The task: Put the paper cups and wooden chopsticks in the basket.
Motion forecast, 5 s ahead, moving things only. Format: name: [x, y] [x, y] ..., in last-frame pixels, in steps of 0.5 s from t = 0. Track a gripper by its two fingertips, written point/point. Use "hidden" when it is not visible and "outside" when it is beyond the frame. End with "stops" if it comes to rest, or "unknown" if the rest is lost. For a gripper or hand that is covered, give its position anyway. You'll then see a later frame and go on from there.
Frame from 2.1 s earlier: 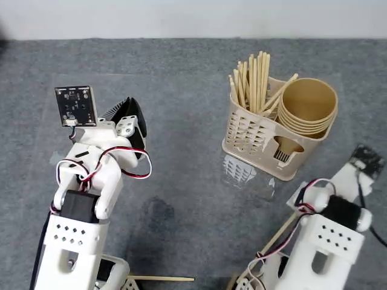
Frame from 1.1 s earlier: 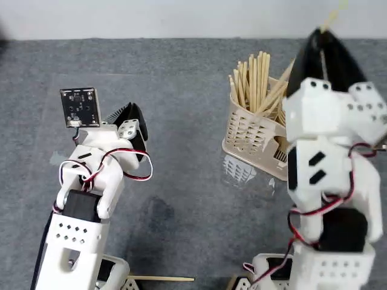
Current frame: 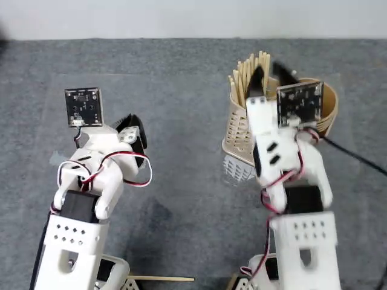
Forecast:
wooden chopstick: [149, 278] [149, 278] [149, 278] [149, 278] [149, 278] [149, 278] [151, 249] [158, 221] [175, 198] [180, 198] [190, 171]
left gripper: [129, 114]/[134, 115] [86, 116]/[92, 115] [19, 129]/[25, 127] [2, 144]/[7, 142] [4, 144]/[10, 142] [7, 142]/[13, 140] [7, 142]/[13, 140] [8, 142]/[14, 141] [11, 144]/[17, 142] [15, 144]/[20, 142] [30, 143]/[35, 142]
right gripper: [260, 66]/[275, 62] [214, 164]/[221, 161] [184, 228]/[191, 221] [158, 283]/[158, 272] [145, 284]/[146, 274] [148, 280]/[148, 276] [164, 263]/[166, 259] [179, 244]/[183, 240] [186, 217]/[190, 214] [177, 198]/[181, 195] [186, 168]/[191, 166]

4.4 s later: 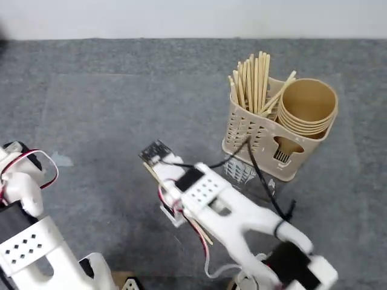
wooden chopstick: [178, 204] [188, 176] [198, 149] [207, 122] [262, 65] [268, 57] [263, 61] [259, 65] stops
left gripper: [11, 144]/[17, 142] [27, 143]/[32, 142] [42, 143]/[47, 142] [57, 143]/[62, 141] [91, 145]/[96, 145] [100, 150]/[104, 150] [104, 156]/[108, 156] [107, 161]/[111, 161] [109, 165]/[112, 165] [109, 168]/[113, 168] [113, 192]/[118, 191]
right gripper: [175, 204]/[179, 201] [184, 174]/[189, 171] [194, 144]/[199, 142] [204, 115]/[209, 113] [265, 22]/[273, 23] [268, 26]/[275, 27] [264, 61]/[271, 61] [262, 96]/[269, 96] [257, 142]/[263, 142] [244, 175]/[249, 175] [252, 199]/[257, 199]

